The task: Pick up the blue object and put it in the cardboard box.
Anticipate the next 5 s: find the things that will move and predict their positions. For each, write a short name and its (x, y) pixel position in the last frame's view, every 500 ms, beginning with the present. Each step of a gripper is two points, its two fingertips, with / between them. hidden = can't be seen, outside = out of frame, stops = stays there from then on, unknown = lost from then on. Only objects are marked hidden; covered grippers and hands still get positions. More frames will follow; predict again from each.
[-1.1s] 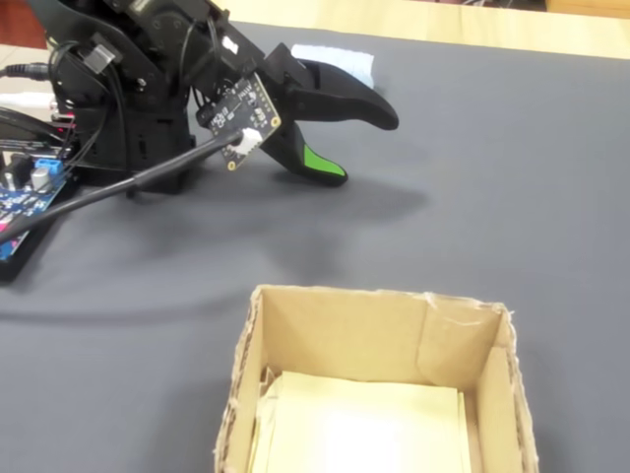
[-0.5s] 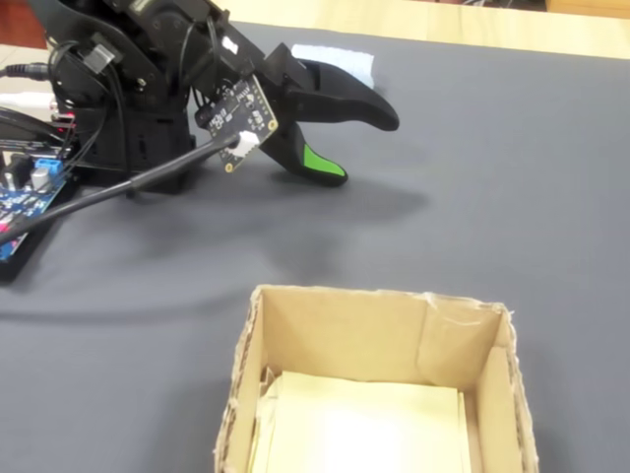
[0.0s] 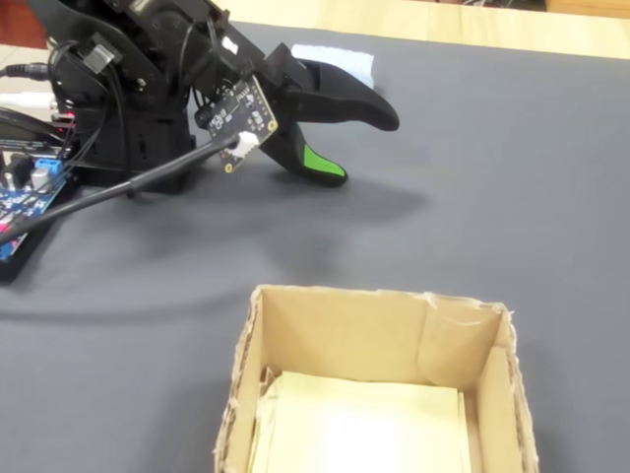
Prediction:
light blue yarn spool: (330, 72) (330, 72) (330, 72) (330, 72) (330, 72) (355, 65) (387, 56) (437, 45) (497, 70) (504, 164) (471, 270)
black gripper with green pads: (345, 178)/(396, 126) (335, 172)/(390, 120) (325, 166)/(385, 114) (335, 106)/(358, 45) (325, 92)/(339, 49) (347, 87)/(360, 46) (377, 84)/(392, 41) (422, 74)/(448, 30) (479, 91)/(528, 45) (488, 162)/(543, 121) (448, 231)/(491, 209)

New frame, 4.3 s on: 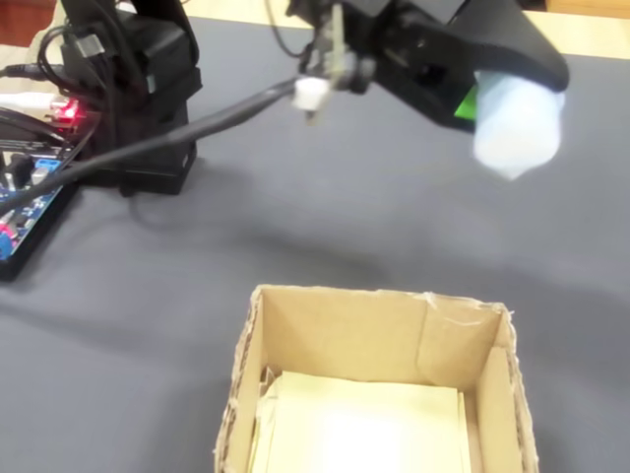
light blue yarn spool: (518, 121) (484, 227) (450, 334) (423, 419) stops
black gripper with green pads: (504, 134)/(563, 86) (464, 203)/(512, 174) (424, 273)/(460, 262) (403, 309)/(438, 306) (443, 219)/(507, 182) (426, 140)/(483, 76) (357, 165)/(408, 107) (345, 174)/(395, 117) stops

